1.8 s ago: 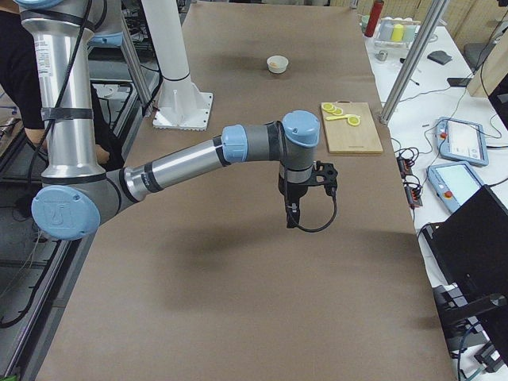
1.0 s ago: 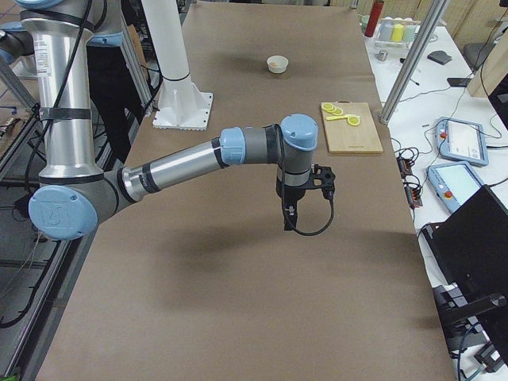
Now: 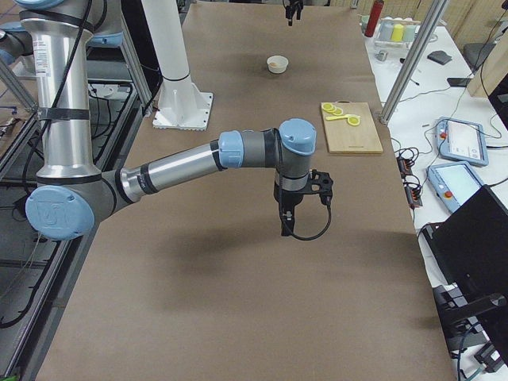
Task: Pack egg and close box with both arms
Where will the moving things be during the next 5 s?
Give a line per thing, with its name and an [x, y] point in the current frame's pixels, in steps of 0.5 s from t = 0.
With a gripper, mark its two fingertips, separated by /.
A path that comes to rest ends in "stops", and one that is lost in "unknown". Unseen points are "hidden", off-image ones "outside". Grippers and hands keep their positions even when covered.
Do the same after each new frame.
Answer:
robot's left gripper: [295, 21]/[288, 27] [289, 37]/[280, 43] [280, 50]/[271, 54] [275, 56]/[266, 60] [273, 58]/[265, 62] [274, 60]/[266, 63] [275, 61]/[267, 64] [275, 62]/[267, 65] stops

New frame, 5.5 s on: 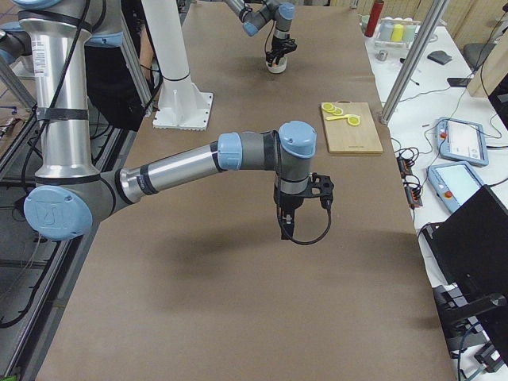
brown egg: [274, 64] [275, 65] [276, 63] [280, 59] [288, 60] [295, 65] [296, 79] [296, 90] [297, 96] [298, 103] [299, 107]
robot's left gripper: [273, 67]/[266, 69] [273, 67]/[266, 70] [272, 67]/[267, 69] [277, 59]/[271, 61] [285, 58]/[279, 61] [294, 64]/[289, 67] [298, 78]/[293, 80] [293, 94]/[289, 96] [292, 106]/[287, 108] [295, 107]/[291, 109] [299, 109]/[295, 113]
robot's right gripper: [284, 213]/[285, 239] [285, 212]/[285, 238] [285, 212]/[285, 238] [284, 212]/[285, 238] [283, 213]/[284, 239] [283, 214]/[282, 240] [281, 215]/[281, 241] [280, 216]/[279, 243] [277, 219]/[275, 245] stops

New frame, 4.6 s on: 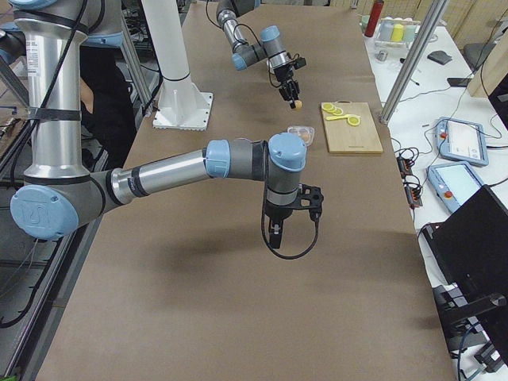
brown egg: [298, 104] [299, 108] [300, 112] [301, 116] [300, 117] [299, 119] [298, 122] [296, 127] [295, 131] hidden hidden
robot's left gripper: [296, 107]/[291, 109] [299, 110]/[295, 113] [299, 113]/[296, 117] [299, 117]/[296, 121] [300, 117]/[297, 122] [299, 119]/[295, 124] [296, 121]/[293, 126] [296, 122]/[292, 126] [296, 120]/[292, 127] [299, 115]/[294, 122] [306, 96]/[300, 102]

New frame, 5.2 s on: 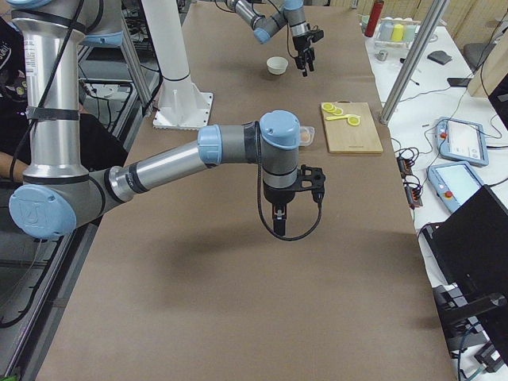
robot's left gripper: [309, 79]/[303, 84] [314, 42]/[308, 46] [316, 15]/[310, 19] [312, 4]/[307, 8] [310, 3]/[305, 7] [310, 2]/[305, 6] [310, 1]/[305, 5] outside/[304, 2] outside/[302, 0] stops
robot's right gripper: [279, 209]/[279, 236] [283, 198]/[285, 225] [288, 170]/[296, 192] [280, 143]/[289, 162] [275, 143]/[283, 159] [285, 140]/[294, 153] [299, 149]/[305, 157] [302, 143]/[307, 150] [298, 134]/[302, 141] [296, 130]/[300, 137] [304, 130]/[311, 145]

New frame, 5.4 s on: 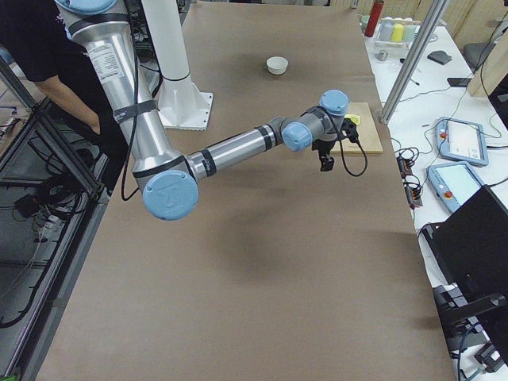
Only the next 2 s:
robot's right gripper: [313, 149]/[322, 168] [323, 183]/[334, 205] [316, 216]/[325, 242] [307, 232]/[311, 261] [301, 239]/[304, 270]

